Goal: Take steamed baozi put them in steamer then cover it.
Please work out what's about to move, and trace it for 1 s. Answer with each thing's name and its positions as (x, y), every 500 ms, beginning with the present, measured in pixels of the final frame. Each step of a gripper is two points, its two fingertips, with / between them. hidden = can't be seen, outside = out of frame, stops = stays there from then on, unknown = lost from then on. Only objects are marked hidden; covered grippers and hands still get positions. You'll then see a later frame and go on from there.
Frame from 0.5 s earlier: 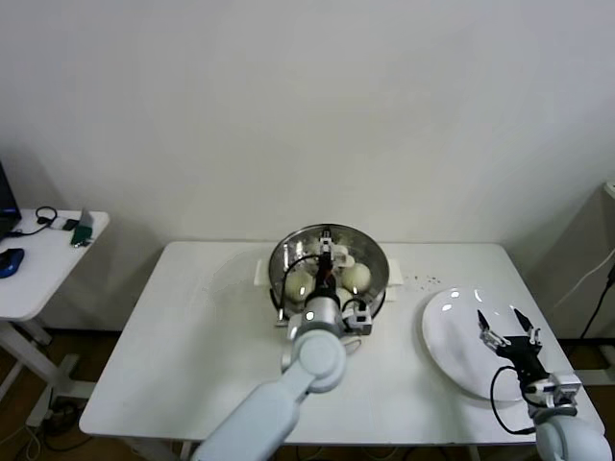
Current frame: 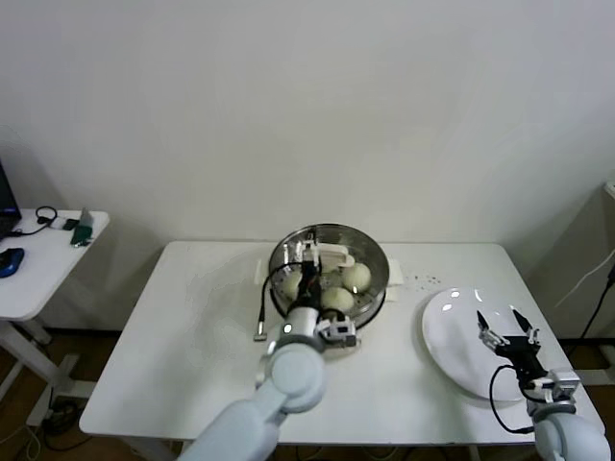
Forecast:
robot's left gripper: (314, 228)/(320, 257) (255, 231)/(277, 259) (186, 271)/(226, 286)
robot's right gripper: (516, 310)/(478, 310) (513, 312)/(476, 313) (503, 313)/(467, 316)

